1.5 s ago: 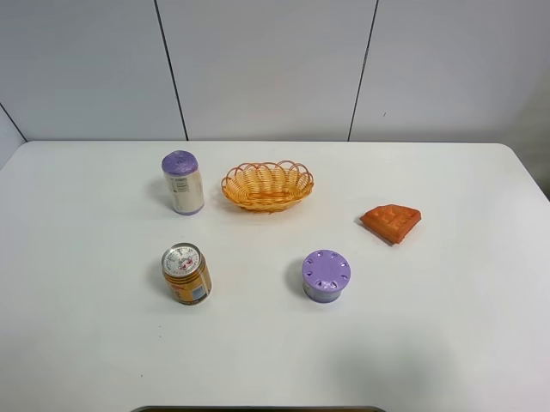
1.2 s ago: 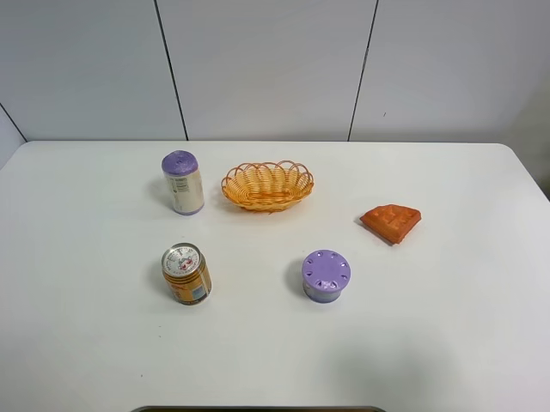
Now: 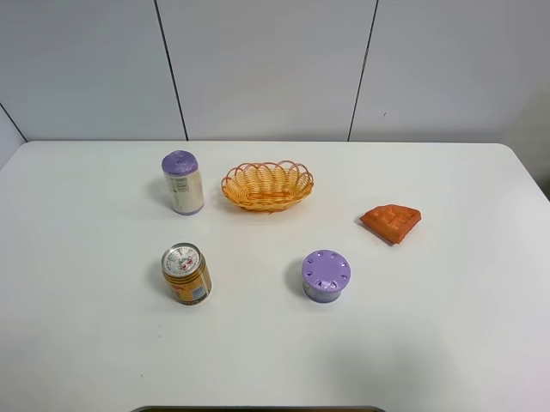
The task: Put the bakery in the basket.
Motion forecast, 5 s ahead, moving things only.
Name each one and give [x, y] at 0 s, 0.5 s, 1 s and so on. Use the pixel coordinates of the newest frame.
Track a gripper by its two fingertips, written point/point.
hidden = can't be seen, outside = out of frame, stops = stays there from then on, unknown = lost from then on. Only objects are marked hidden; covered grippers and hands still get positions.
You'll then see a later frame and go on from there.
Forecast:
black robot gripper: outside outside [529, 144]/[536, 129] [467, 152]/[473, 130] [416, 193]/[421, 165] [399, 220]/[403, 186] [384, 236]/[390, 199] [387, 245]/[392, 204] [386, 251]/[391, 210] [386, 245]/[390, 214] [386, 243]/[390, 214]

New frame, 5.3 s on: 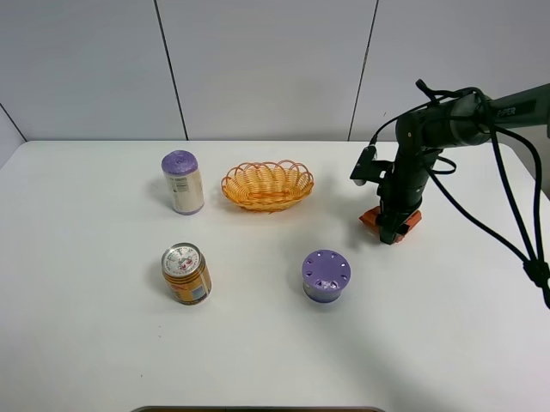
orange-brown waffle wedge: [390, 221] [395, 191] [349, 143] [298, 99] [265, 117] [264, 153] [267, 164] [269, 166] [269, 171] [266, 182] [266, 182]
black robot gripper: [387, 243]/[390, 214] [389, 215]/[393, 186] [338, 171]/[343, 141] [279, 130]/[287, 100] [240, 145]/[249, 118] [238, 174]/[247, 152] [242, 183]/[250, 162] [244, 185]/[252, 164] [246, 188]/[251, 166] [247, 190]/[245, 167] [247, 154]/[245, 130]

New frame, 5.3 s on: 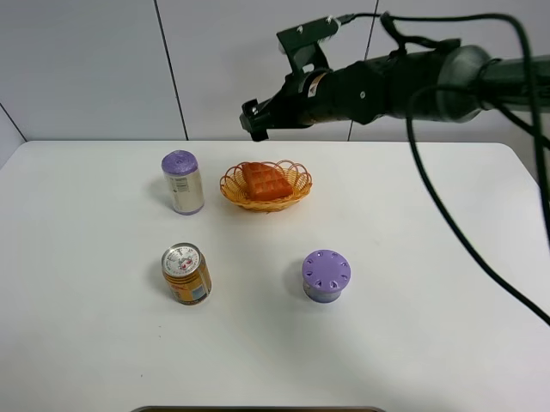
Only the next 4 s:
black robot gripper: [247, 130]/[246, 106] [284, 51]/[289, 26] [320, 16]/[327, 0] outside outside outside outside outside outside

